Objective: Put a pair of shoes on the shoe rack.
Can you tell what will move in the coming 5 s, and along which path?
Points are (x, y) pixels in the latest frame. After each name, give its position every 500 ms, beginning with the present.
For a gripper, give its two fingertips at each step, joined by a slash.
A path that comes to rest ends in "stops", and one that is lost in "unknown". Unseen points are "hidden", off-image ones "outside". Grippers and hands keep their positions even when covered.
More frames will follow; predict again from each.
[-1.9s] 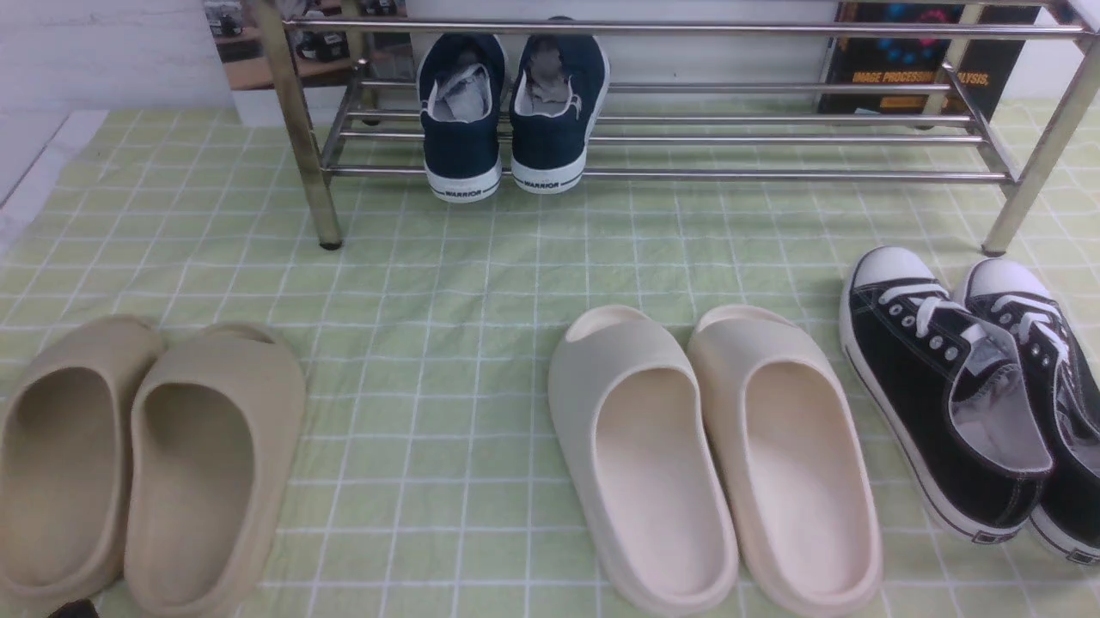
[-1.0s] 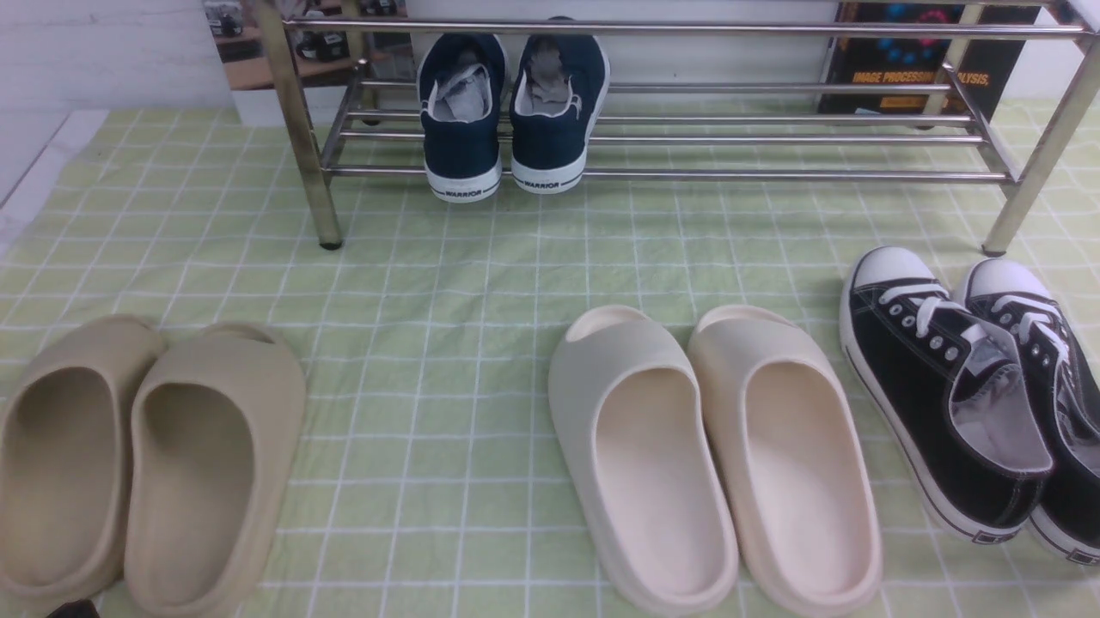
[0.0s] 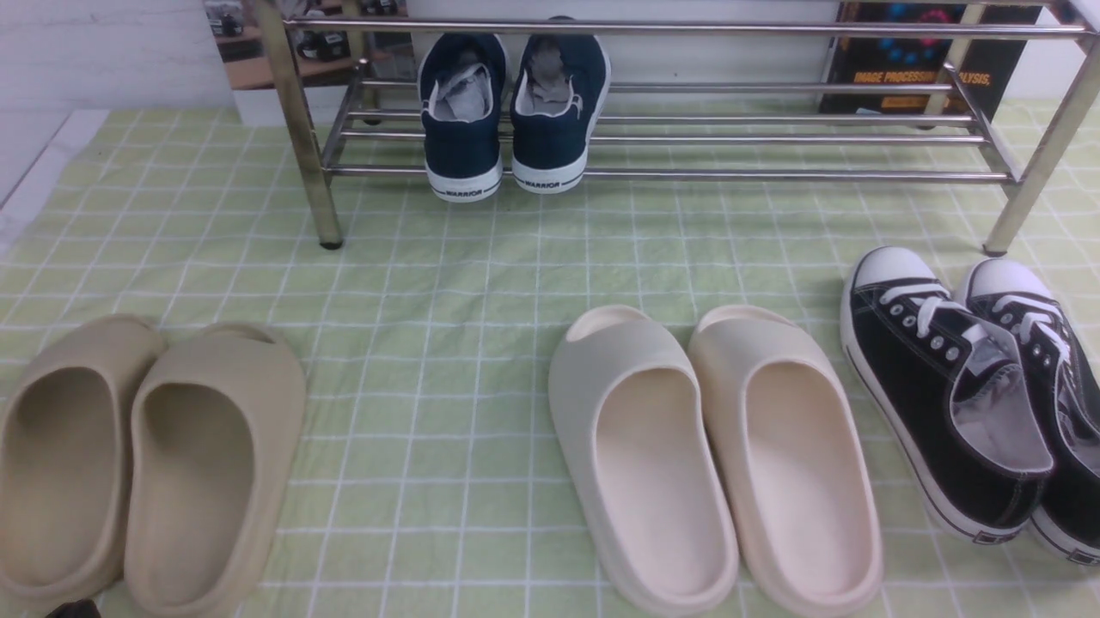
black canvas sneaker: (945, 395) (945, 395) (945, 395) (928, 364) (886, 286) (844, 208) (813, 155) (792, 124) (789, 125) stops
robot's right gripper: outside outside (1018, 423)/(1042, 413) (929, 474)/(965, 459) (941, 387)/(943, 386) (861, 251)/(863, 251) (797, 179)/(799, 178) (783, 145)/(784, 144) (784, 151)/(790, 148) (830, 105)/(890, 77) (952, 282)/(1014, 258)

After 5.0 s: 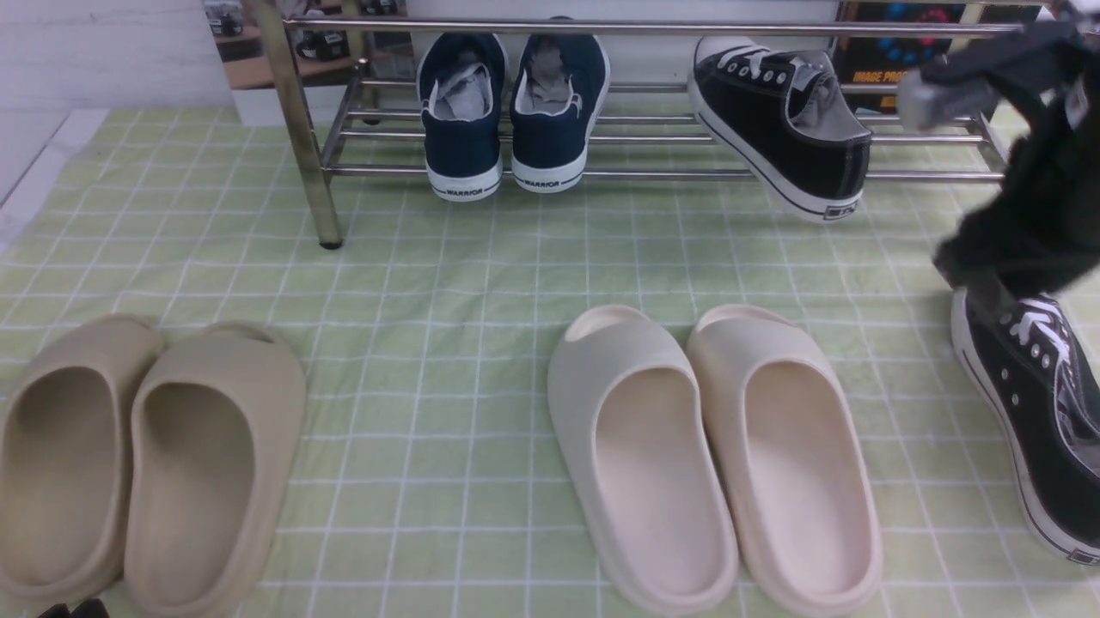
black canvas sneaker: (1043, 409) (1041, 406) (1039, 403) (1016, 332) (979, 217) (911, 156) (902, 143) (885, 132) (868, 127) stops
robot's right gripper: (952, 282)/(1014, 258) (1045, 458)/outside (1023, 484)/(1027, 483) (1055, 350)/(1059, 349) (989, 256)/(992, 255) (880, 183)/(882, 182) (871, 184)/(872, 183) (871, 164)/(873, 163) (853, 147)/(865, 140) (912, 104)/(966, 83) (1062, 39)/(1062, 39)

